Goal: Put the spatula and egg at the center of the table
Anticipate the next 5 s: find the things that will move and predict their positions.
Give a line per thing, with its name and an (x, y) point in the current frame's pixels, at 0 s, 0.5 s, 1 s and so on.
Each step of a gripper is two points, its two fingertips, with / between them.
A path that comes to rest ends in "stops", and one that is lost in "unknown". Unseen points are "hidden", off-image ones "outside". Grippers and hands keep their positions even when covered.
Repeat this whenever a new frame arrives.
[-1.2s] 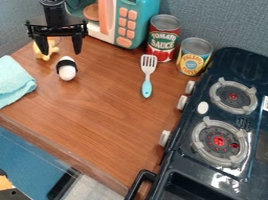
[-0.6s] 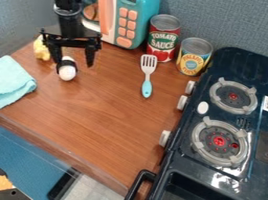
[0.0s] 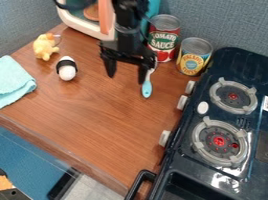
white spatula with blue handle: (148, 75) (148, 75) (149, 75) (140, 73) (112, 63) (66, 50) (49, 59) (63, 70) (77, 81) (93, 92) (101, 114)
white egg with black band: (67, 68) (67, 68) (67, 68) (67, 68) (67, 68) (67, 68) (71, 71) (81, 76) (90, 81) (107, 98) (119, 120)
black robot gripper: (111, 77)/(141, 84) (130, 85)/(156, 92) (133, 87)/(149, 92) (125, 85)/(137, 89) (97, 76)/(110, 79) (51, 63)/(65, 66) (30, 69)/(43, 74) (45, 79)/(56, 84) (59, 89)/(69, 94) (72, 100)/(82, 107) (79, 122)/(88, 129)

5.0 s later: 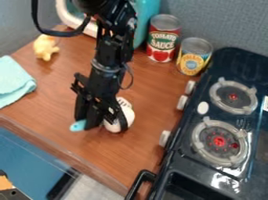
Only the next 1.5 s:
white spatula with blue handle: (101, 114) (102, 107) (103, 88) (103, 83)
black robot gripper: (79, 122)/(88, 129) (80, 115)/(89, 123) (83, 98)/(92, 104) (83, 95)/(99, 102)

